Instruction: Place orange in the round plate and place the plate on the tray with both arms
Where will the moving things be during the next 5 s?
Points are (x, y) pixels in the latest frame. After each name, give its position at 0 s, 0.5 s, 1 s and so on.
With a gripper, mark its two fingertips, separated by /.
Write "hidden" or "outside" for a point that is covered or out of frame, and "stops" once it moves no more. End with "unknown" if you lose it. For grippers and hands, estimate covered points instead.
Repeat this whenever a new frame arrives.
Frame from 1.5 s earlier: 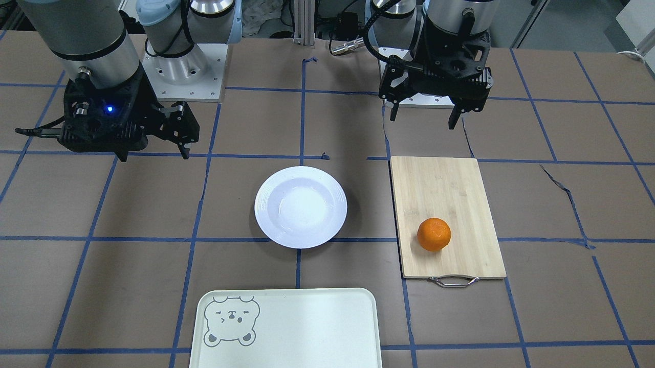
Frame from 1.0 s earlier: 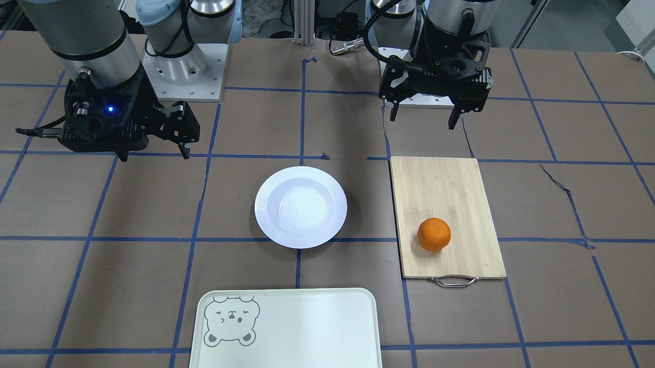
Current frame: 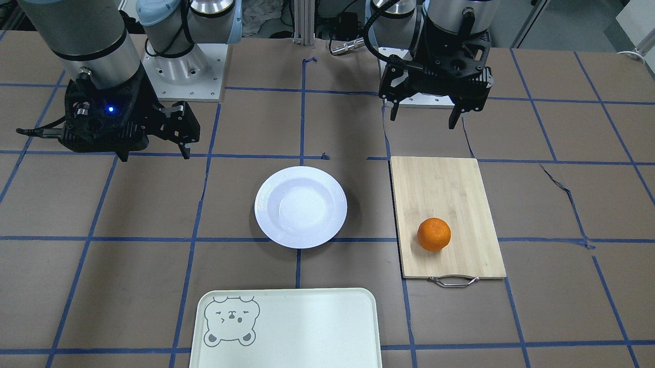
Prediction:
orange: (434, 234) (434, 234) (434, 234) (434, 234) (434, 234) (434, 235) (433, 237) (405, 229) (362, 216) (309, 195) (301, 195)
robot's left gripper: (448, 125)/(395, 118) (448, 125)/(395, 118) (448, 127)/(396, 120) (438, 165)/(391, 159) (458, 207)/(416, 206) (456, 226)/(417, 225) (449, 230)/(417, 230) (441, 229)/(411, 229) (383, 208)/(353, 212) (322, 185)/(296, 193) (313, 188)/(287, 196)

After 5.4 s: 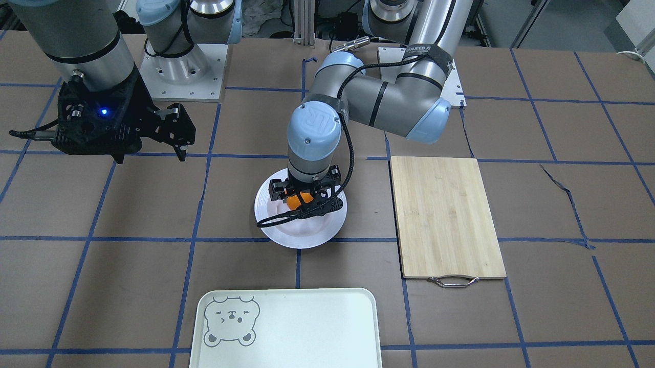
orange: (299, 196) (299, 196) (299, 196) (299, 196) (299, 196) (299, 196) (301, 198) (301, 201) (299, 215) (298, 249) (298, 282)
round white plate: (301, 206) (301, 206) (301, 206) (301, 206) (301, 206) (301, 207) (302, 208) (302, 210) (298, 223) (294, 259) (289, 294)
robot's left gripper: (322, 189)/(286, 198) (344, 144)/(300, 150) (363, 104)/(313, 104) (403, 112)/(352, 107) (440, 123)/(391, 118) (444, 122)/(395, 117) stops
robot's right gripper: (182, 158)/(125, 159) (188, 166)/(134, 169) (230, 199)/(189, 204) (263, 207)/(232, 215) (282, 205)/(254, 211) (283, 205)/(258, 211) (280, 208)/(267, 210) (275, 209)/(272, 209) (273, 212)/(271, 212) (266, 226)/(264, 226) (260, 273)/(258, 273)

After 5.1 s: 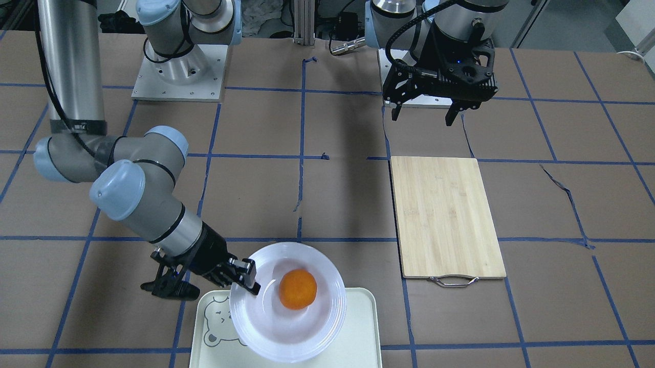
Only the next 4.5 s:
orange: (298, 289) (296, 320) (294, 340) stops
round white plate: (289, 302) (287, 323) (286, 337) stops
robot's right gripper: (258, 289)/(257, 289) (256, 342)/(254, 342) (256, 341)/(251, 340) (237, 337)/(211, 331) (186, 301)/(143, 294) (167, 202)/(113, 197) (197, 145)/(140, 143) (183, 132)/(125, 132) (177, 134)/(120, 135) (176, 135)/(119, 135)

